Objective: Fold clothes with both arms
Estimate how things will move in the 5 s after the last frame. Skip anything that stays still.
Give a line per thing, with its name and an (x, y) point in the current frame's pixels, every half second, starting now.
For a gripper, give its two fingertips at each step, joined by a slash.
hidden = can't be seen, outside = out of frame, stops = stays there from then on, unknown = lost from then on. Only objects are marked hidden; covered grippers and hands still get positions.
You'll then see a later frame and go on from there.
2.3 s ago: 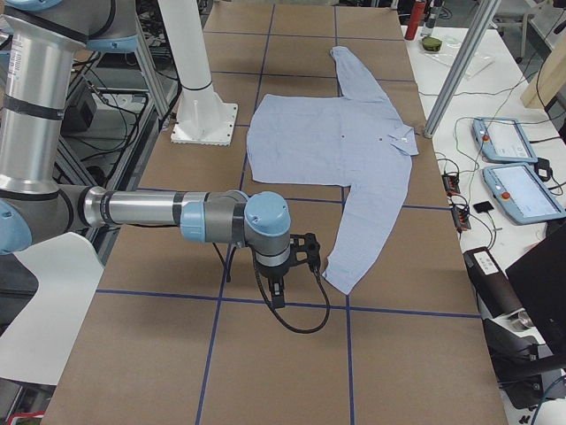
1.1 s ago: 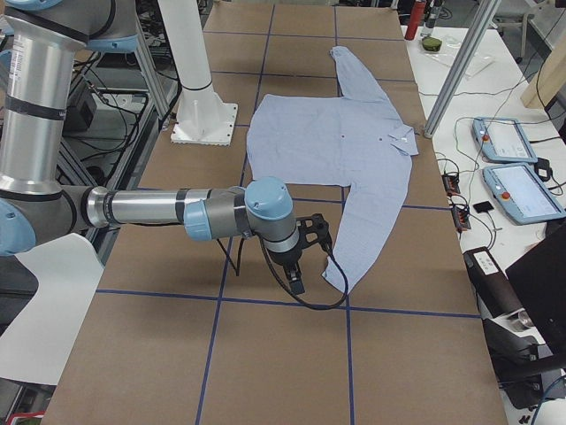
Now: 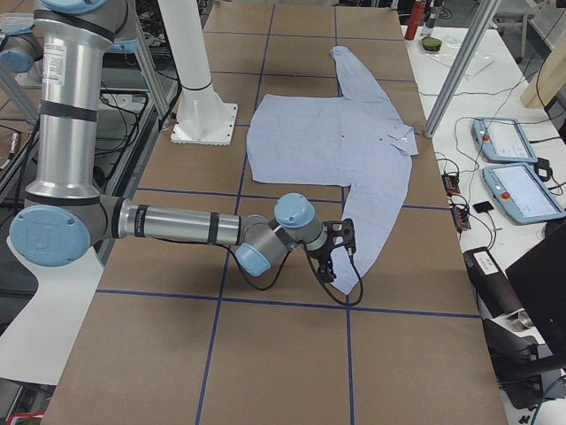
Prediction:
light blue long-sleeved shirt: (341, 151) (341, 151) (341, 151) (341, 151) (340, 148) (339, 145) (338, 142) (336, 139) (334, 135) stops
robot's right gripper: (333, 249)/(334, 277) (340, 260)/(338, 283) (336, 265)/(334, 284) (334, 267)/(332, 283) (333, 269)/(332, 278) (334, 262)/(334, 263) (365, 209)/(365, 210) (386, 127)/(386, 127) (373, 93)/(373, 93) (365, 82)/(365, 83) (362, 80)/(362, 84)

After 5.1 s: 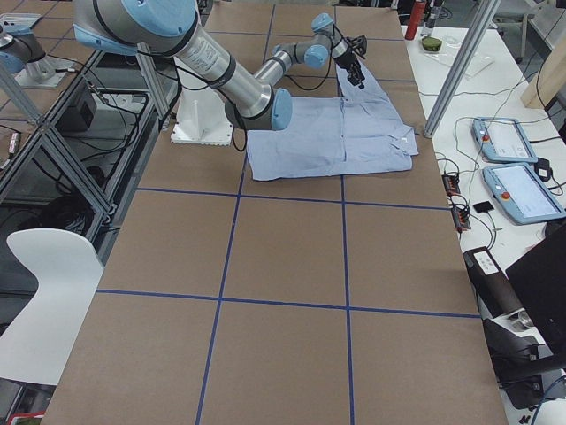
robot's left gripper: outside outside (346, 5)/(339, 13) (342, 28)/(341, 33) (339, 44)/(339, 47) (338, 47)/(338, 50) (337, 50)/(338, 51) (340, 52)/(340, 52) (356, 54)/(356, 55) (360, 74)/(360, 74) (362, 95)/(362, 95)
robot's right gripper: (364, 82)/(364, 89) (383, 98)/(382, 111) (392, 123)/(399, 141) (384, 143)/(394, 164) (380, 147)/(390, 168) (380, 147)/(390, 168) (380, 147)/(390, 168) (380, 145)/(390, 166) (377, 150)/(386, 171) (373, 153)/(383, 174) (373, 153)/(382, 174)

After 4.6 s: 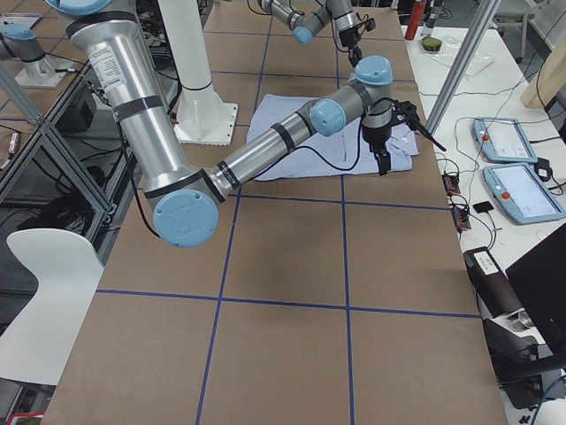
robot's left gripper: (361, 76)/(361, 76) (361, 97)/(361, 97) (349, 117)/(349, 117) (345, 126)/(345, 126) (340, 127)/(338, 131) (334, 113)/(328, 122) (319, 85)/(309, 92) (306, 68)/(297, 75) (281, 81)/(278, 87) (270, 90)/(268, 96) (270, 92)/(268, 99)
robot's right gripper: (373, 153)/(383, 174) (373, 153)/(382, 174) (373, 153)/(382, 175) (373, 154)/(382, 175) (371, 153)/(379, 175) (348, 135)/(350, 155) (312, 130)/(310, 149) (278, 156)/(273, 175) (266, 158)/(261, 177) stops

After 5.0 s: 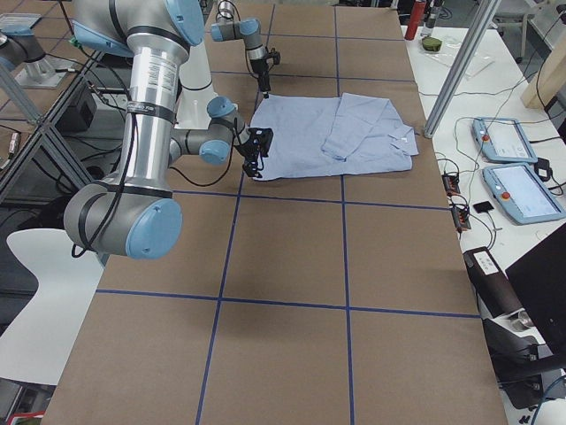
robot's right gripper: (266, 158)/(261, 177) (266, 158)/(261, 177) (266, 158)/(261, 177) (266, 158)/(261, 177) (266, 158)/(260, 177) (265, 158)/(259, 177) (263, 157)/(256, 176) (262, 163)/(257, 178) (263, 166)/(259, 178) (262, 171)/(259, 182) (260, 175)/(258, 179)

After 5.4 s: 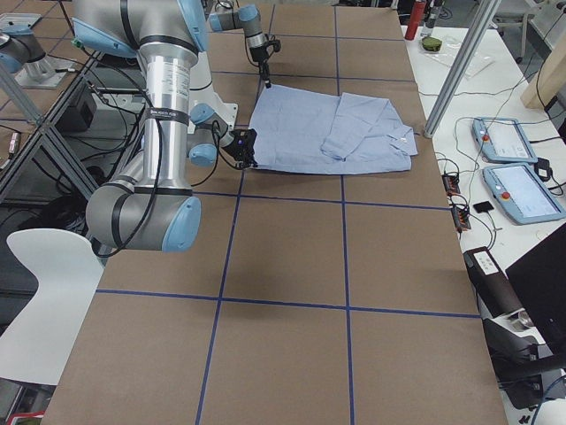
light blue long-sleeved shirt: (328, 133) (309, 120) (308, 116) (320, 119) (327, 121) (333, 122) (336, 122) (339, 122) stops
robot's left gripper: (270, 90)/(270, 90) (258, 55)/(258, 56) (260, 45)/(260, 45) (288, 59)/(288, 59) (324, 61)/(324, 61) (345, 74)/(345, 74) (353, 75)/(353, 76) (359, 69)/(359, 69) (360, 67)/(358, 70) (349, 65)/(342, 74) (326, 77)/(319, 84)
robot's right gripper: (257, 169)/(257, 170) (252, 143)/(252, 144) (263, 126)/(262, 126) (310, 118)/(310, 118) (345, 120)/(345, 120) (365, 134)/(365, 134) (374, 142)/(373, 143) (377, 141)/(377, 141) (380, 134)/(378, 143) (383, 130)/(379, 148) (381, 130)/(378, 148)

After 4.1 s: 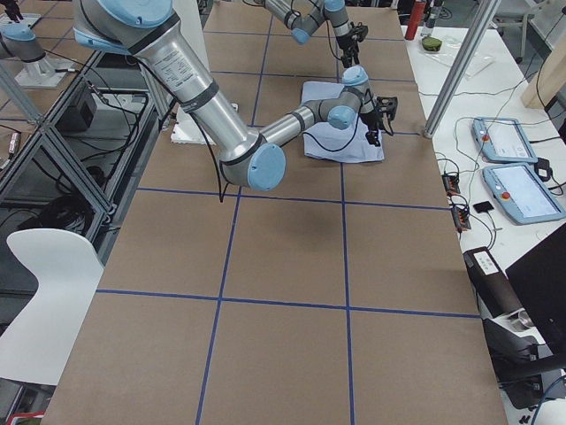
light blue long-sleeved shirt: (342, 122) (342, 122) (342, 122) (342, 122) (342, 122) (340, 120) (338, 116) (353, 112) (368, 107) stops
robot's left gripper: (359, 66)/(355, 73) (343, 68)/(336, 76) (323, 77)/(317, 84) (316, 82)/(311, 88) (310, 88)/(306, 91) (310, 83)/(309, 83) (331, 74)/(331, 74) (370, 74)/(370, 75) (397, 69)/(396, 70) (390, 55)/(385, 63) (385, 50)/(378, 59)
robot's right gripper: (382, 133)/(378, 144) (383, 130)/(379, 148) (381, 130)/(378, 148) (381, 128)/(378, 146) (381, 127)/(378, 146) (381, 127)/(377, 146) (375, 120)/(371, 139) (367, 113)/(364, 131) (361, 107)/(357, 126) (356, 114)/(349, 130) (345, 119)/(335, 133)

